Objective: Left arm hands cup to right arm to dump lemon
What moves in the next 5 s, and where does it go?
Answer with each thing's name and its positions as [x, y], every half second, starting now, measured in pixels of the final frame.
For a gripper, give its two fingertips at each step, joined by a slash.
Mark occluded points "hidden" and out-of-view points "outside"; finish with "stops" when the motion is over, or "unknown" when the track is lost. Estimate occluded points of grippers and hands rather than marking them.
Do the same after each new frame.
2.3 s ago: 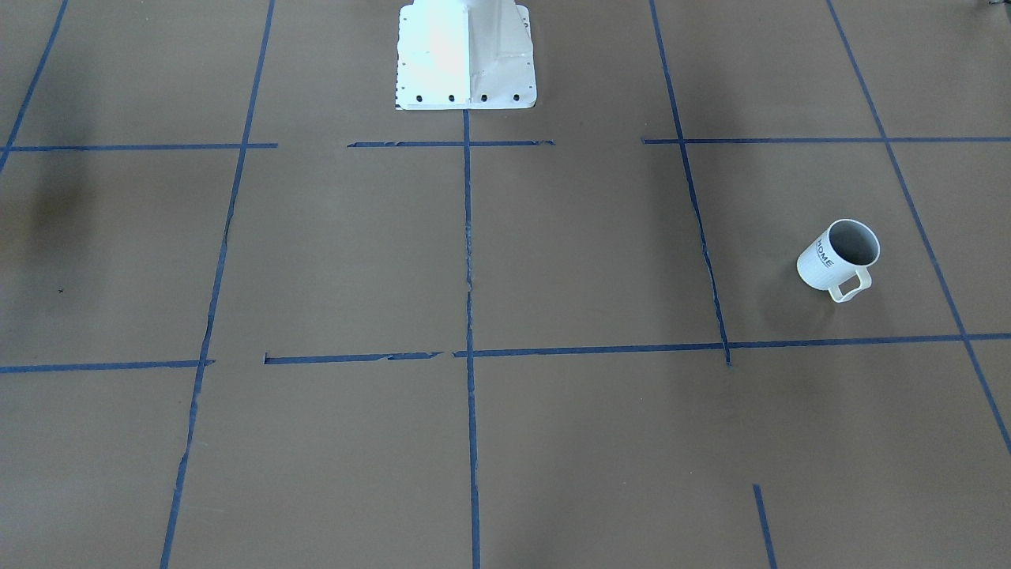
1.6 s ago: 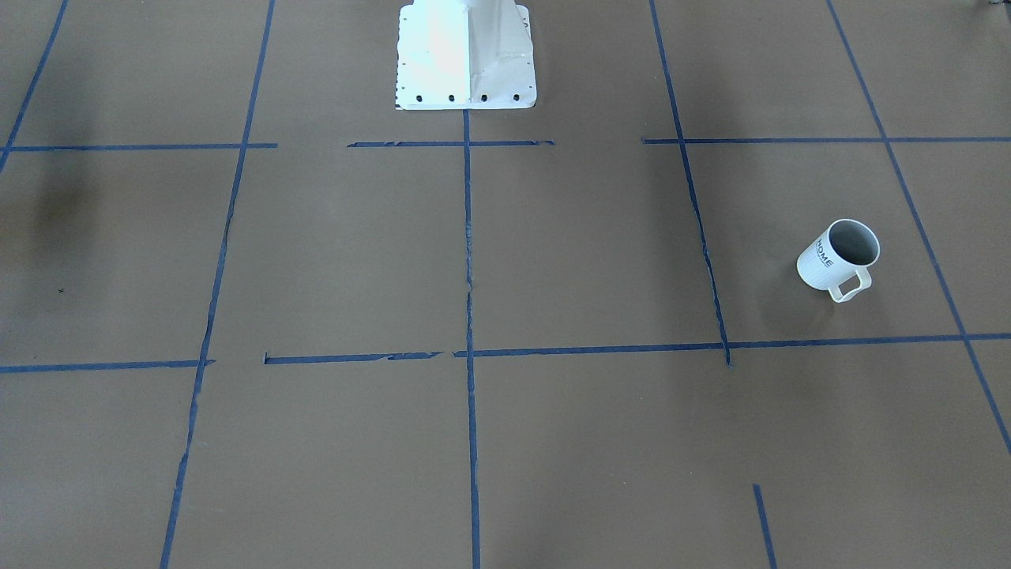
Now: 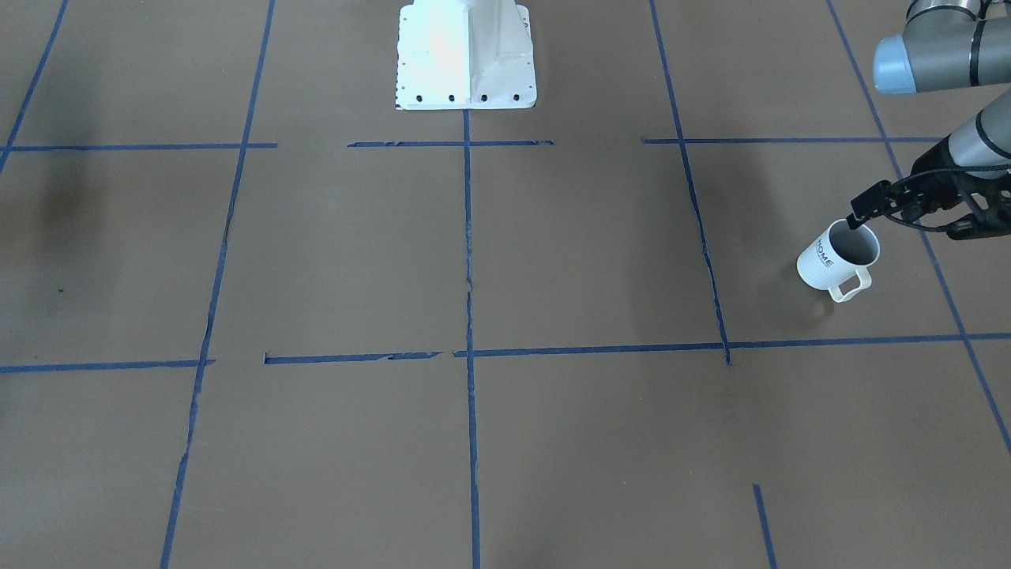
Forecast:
white mug: [837, 259] [801, 261] [765, 263] [707, 259] [592, 237] [513, 246] [434, 255] [390, 253] [388, 240] [385, 226] [381, 210]
yellow-green lemon: hidden hidden hidden hidden hidden hidden hidden [392, 249] [389, 236] [386, 223] [383, 208]
robot's left gripper: [904, 216]/[854, 222] [896, 240]/[849, 245] [874, 248]/[853, 250] [760, 253]/[758, 253] [579, 220]/[577, 220] [479, 231]/[476, 232] [424, 248]/[421, 249] [407, 241]/[403, 242] [409, 232]/[406, 233] [418, 216]/[415, 217] [411, 194]/[408, 194]
robot's right gripper: outside outside outside [33, 187]/outside [132, 197]/[64, 225] [268, 174]/[196, 208] [358, 160]/[291, 190] [400, 168]/[337, 188] stops

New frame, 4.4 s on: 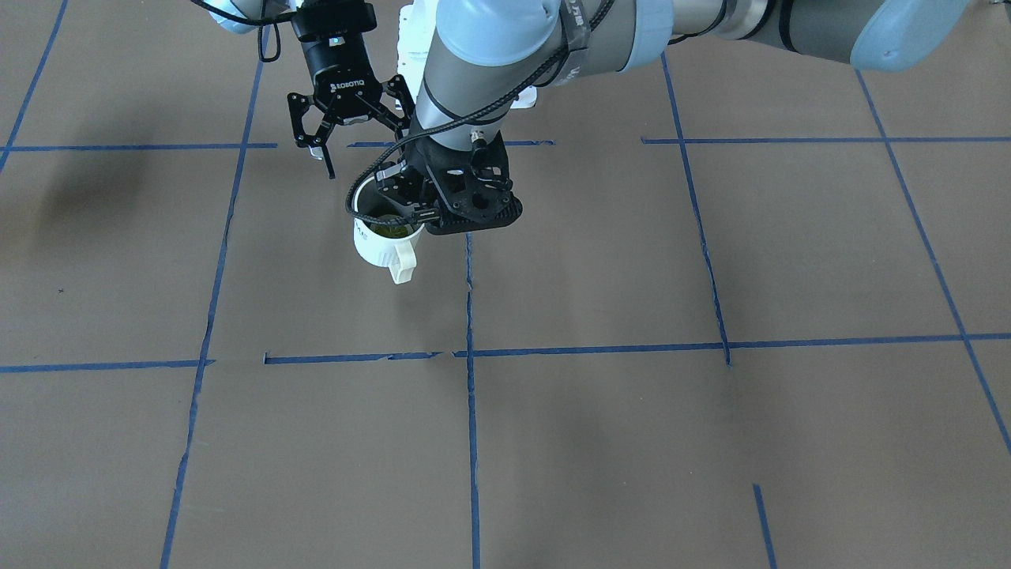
white mug: [385, 229] [382, 213] [378, 197] [375, 184] [372, 173] [346, 172] [276, 175] [129, 179] [33, 189] [0, 198] hidden
yellow-green lemon: [387, 226] [384, 211] [381, 196] [377, 182] [374, 169] [350, 172] [329, 177] hidden hidden hidden hidden
robot's left gripper: [417, 222]/[414, 222] [413, 196]/[410, 196] [406, 188]/[403, 188] [401, 177]/[398, 178] [393, 156]/[390, 156] [397, 143]/[378, 142] [461, 137]/[388, 131] [496, 155]/[426, 153] [507, 164]/[438, 164] stops
robot's right gripper: [404, 163]/[336, 178] [403, 169]/[337, 183] [408, 167]/[344, 180] [406, 169]/[341, 180] [405, 174]/[344, 184] [397, 179]/[340, 188] [325, 190]/[267, 203] [173, 199]/[117, 216] [45, 190]/outside outside outside

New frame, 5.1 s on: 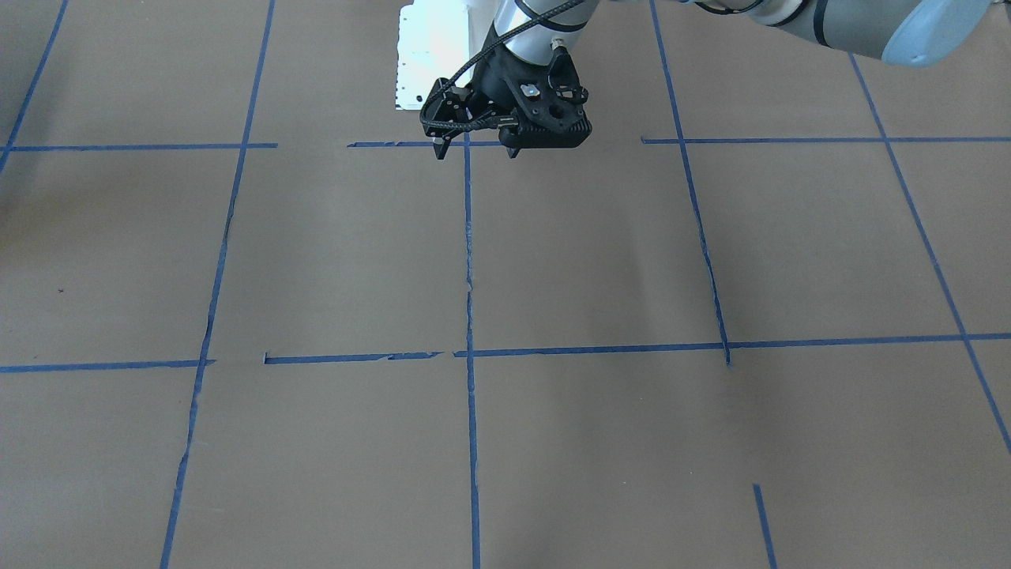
white mug: hidden hidden hidden hidden hidden hidden hidden hidden [164, 316] [247, 294] [315, 265]
robot's right gripper: outside outside outside outside outside outside outside outside [146, 321]/[119, 343] [322, 293]/[268, 312] [409, 259]/[349, 271]

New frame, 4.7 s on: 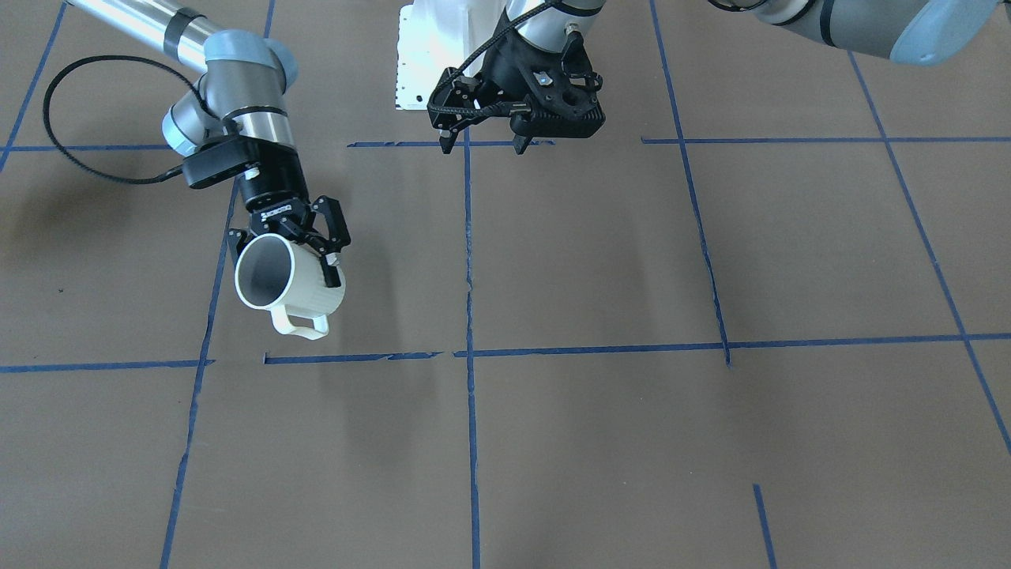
white mug: [289, 283] [330, 254] [371, 225] [406, 201] [406, 200] [406, 199] [408, 198] [463, 198] [540, 198] [661, 200] [782, 202]
robot's left gripper: [513, 157]/[444, 157] [512, 166]/[442, 167] [484, 185]/[413, 194] [473, 180]/[403, 190] [457, 183]/[410, 189] [436, 188]/[434, 188] [436, 183]/[433, 183] [465, 186]/[462, 186] [571, 187]/[569, 187] [715, 203]/[712, 203] [828, 202]/[826, 202]
robot's right gripper: [365, 278]/[307, 294] [423, 247]/[362, 256] [436, 221]/[374, 224] [437, 214]/[375, 215] [436, 213]/[375, 214] [437, 213]/[375, 213] [433, 212]/[368, 212] [415, 220]/[353, 220] [384, 247]/[319, 249] [346, 281]/[277, 289] [248, 313]/[172, 324]

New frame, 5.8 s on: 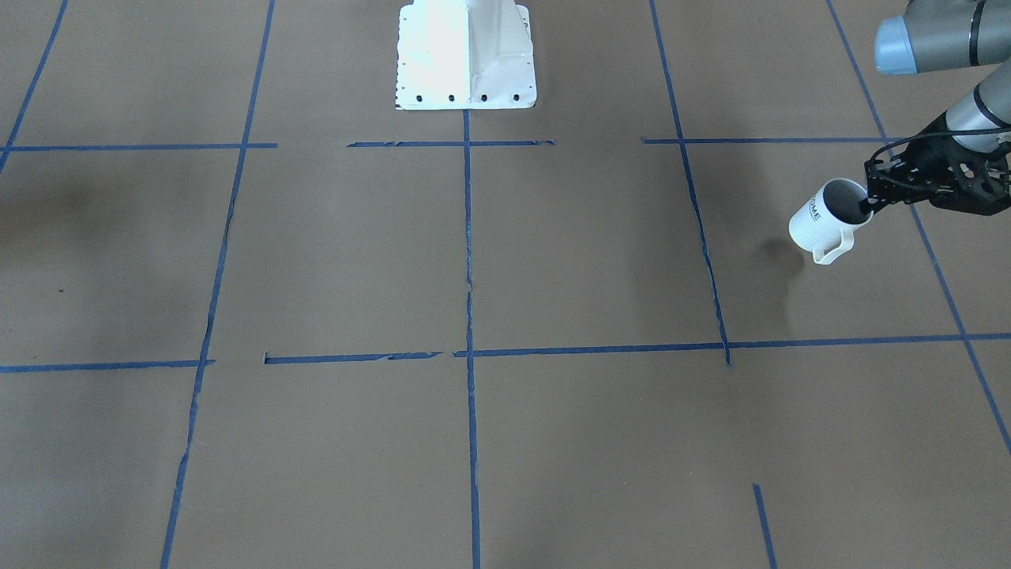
white mug: [829, 220] [833, 228] [836, 236] stops
robot's left gripper: [864, 209]/[862, 209] [865, 224]/[863, 224] [871, 229]/[861, 228] [934, 220]/[883, 213] [1007, 212]/[951, 199] outside/[995, 176] outside/[1008, 161] outside/[1009, 159] outside/[1009, 159] outside outside/[1009, 151]

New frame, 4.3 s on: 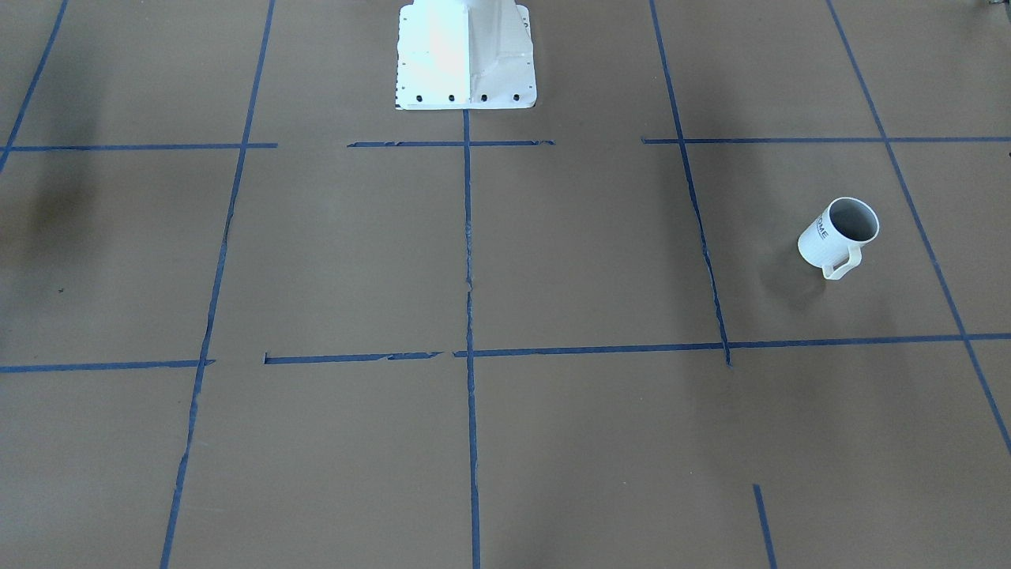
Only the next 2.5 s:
robot's left gripper: outside outside outside/[1009, 141] outside/[1002, 131] stops

